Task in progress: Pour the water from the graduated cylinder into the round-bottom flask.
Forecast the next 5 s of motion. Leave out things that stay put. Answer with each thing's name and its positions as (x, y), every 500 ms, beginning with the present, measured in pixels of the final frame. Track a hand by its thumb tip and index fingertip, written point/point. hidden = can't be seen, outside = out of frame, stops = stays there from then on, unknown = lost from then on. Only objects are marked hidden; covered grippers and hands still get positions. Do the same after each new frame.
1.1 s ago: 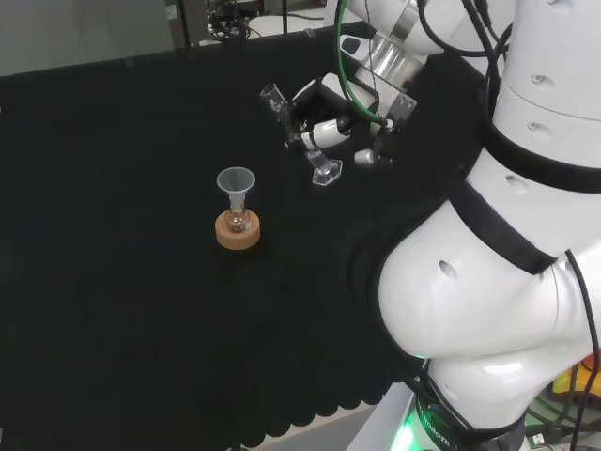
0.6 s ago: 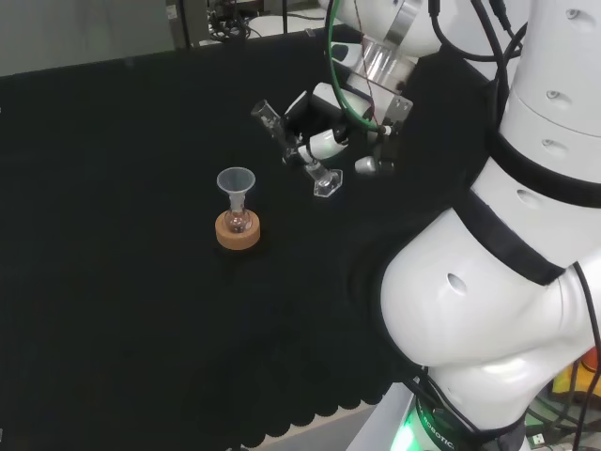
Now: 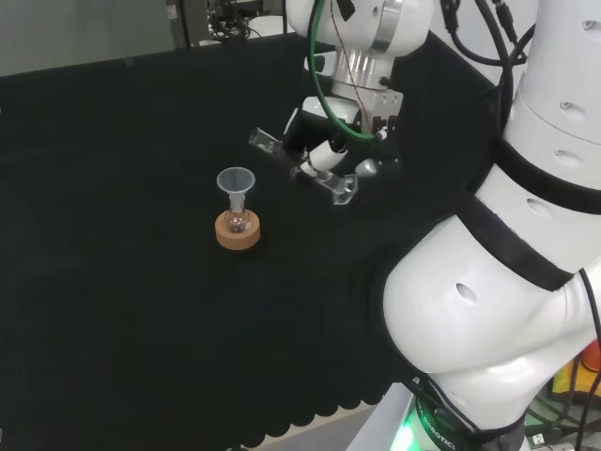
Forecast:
black and white robot hand: (296, 174)/(287, 150) (299, 176)/(290, 153) (303, 178)/(292, 155) (306, 180)/(295, 158) (301, 170)/(292, 149) (300, 179)/(288, 159) (297, 184)/(283, 167) (296, 182)/(281, 165) (296, 179)/(280, 163) (297, 176)/(280, 160) (296, 174)/(279, 159)

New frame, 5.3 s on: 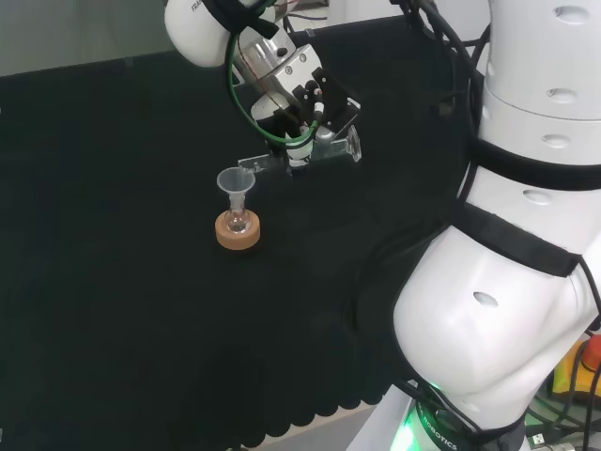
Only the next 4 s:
black and white robot hand: (296, 173)/(279, 158) (296, 172)/(279, 157) (297, 171)/(278, 156) (297, 170)/(278, 155) (297, 169)/(278, 154) (295, 167)/(278, 152) (293, 165)/(279, 149) (291, 164)/(278, 148) (289, 163)/(277, 145)

